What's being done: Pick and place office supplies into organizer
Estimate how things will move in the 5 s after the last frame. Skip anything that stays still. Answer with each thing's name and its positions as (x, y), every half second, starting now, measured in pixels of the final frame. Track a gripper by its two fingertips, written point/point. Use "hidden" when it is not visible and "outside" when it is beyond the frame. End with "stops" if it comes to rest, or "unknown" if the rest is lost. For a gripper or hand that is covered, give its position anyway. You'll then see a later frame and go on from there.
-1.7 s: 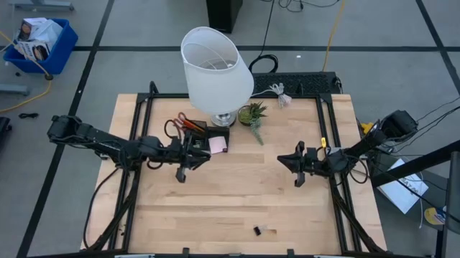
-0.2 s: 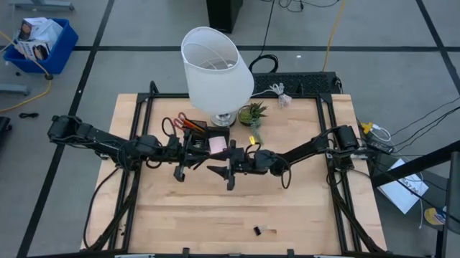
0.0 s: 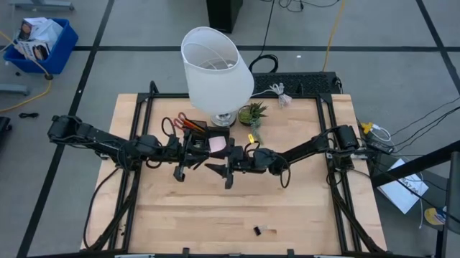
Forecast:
black pen: (203, 161) (203, 160) (203, 159) (205, 159) (208, 153) (207, 143) (197, 135) (192, 129) stops
robot's left gripper: (209, 154)/(209, 156) (209, 153)/(209, 156) (210, 153)/(209, 156) (208, 144)/(208, 152) (193, 147)/(193, 163) (186, 166)/(181, 182) (184, 171)/(178, 188) (184, 170)/(178, 187) (184, 170)/(178, 187) (184, 170)/(179, 187) (185, 161)/(184, 177)
robot's right gripper: (205, 162)/(207, 154) (200, 160)/(201, 153) (200, 158)/(200, 157) (201, 159)/(201, 157) (206, 153)/(206, 152) (198, 141)/(199, 139) (196, 129)/(197, 127) (196, 123)/(197, 120) (191, 135)/(195, 126) (204, 169)/(206, 161) (237, 221)/(234, 212)

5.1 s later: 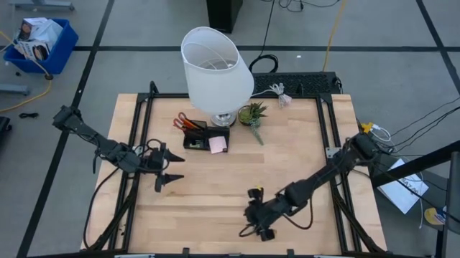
black binder clip: (259, 230) (259, 230) (259, 230) (259, 230) (260, 231) (259, 231) (252, 224) (251, 222) stops
robot's right gripper: (244, 224)/(242, 215) (254, 234)/(251, 225) (258, 237)/(253, 223) (259, 237)/(254, 224) (258, 240)/(252, 227) (257, 236)/(254, 229) (245, 225)/(243, 217) (240, 224)/(238, 218) (248, 228)/(244, 214) (248, 225)/(246, 215) (245, 221)/(243, 214)

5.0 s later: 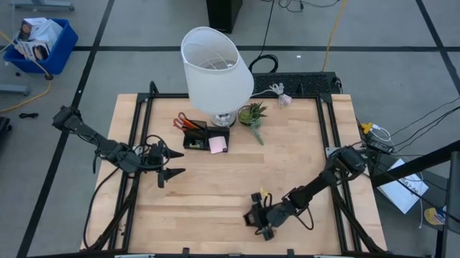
black binder clip: (249, 219) (235, 197) (207, 178) (200, 163) (194, 148) (192, 143) (194, 144) stops
robot's left gripper: (184, 155)/(186, 169) (184, 155)/(186, 169) (182, 156)/(181, 171) (177, 163)/(172, 179) (176, 167)/(170, 183) (176, 167)/(170, 184) (177, 165)/(172, 181) (181, 167)/(179, 181) (181, 171)/(179, 185) (182, 167)/(180, 183) (185, 161)/(183, 176)
robot's right gripper: (245, 221)/(243, 214) (231, 202)/(230, 195) (203, 181)/(204, 174) (189, 151)/(191, 144) (190, 144)/(192, 137) (191, 141)/(194, 132) (188, 163)/(190, 155) (203, 176)/(204, 168) (232, 196)/(233, 188) (255, 194)/(253, 186) (275, 175)/(274, 167)

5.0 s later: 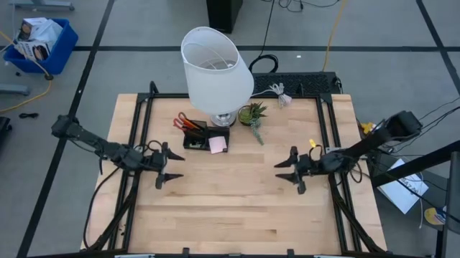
robot's left gripper: (185, 161)/(183, 176) (183, 153)/(182, 168) (180, 151)/(178, 166) (179, 148)/(177, 163) (181, 152)/(177, 169) (181, 147)/(179, 162) stops
robot's right gripper: (275, 175)/(274, 167) (282, 165)/(282, 158) (288, 162)/(288, 154) (290, 162)/(290, 154) stops

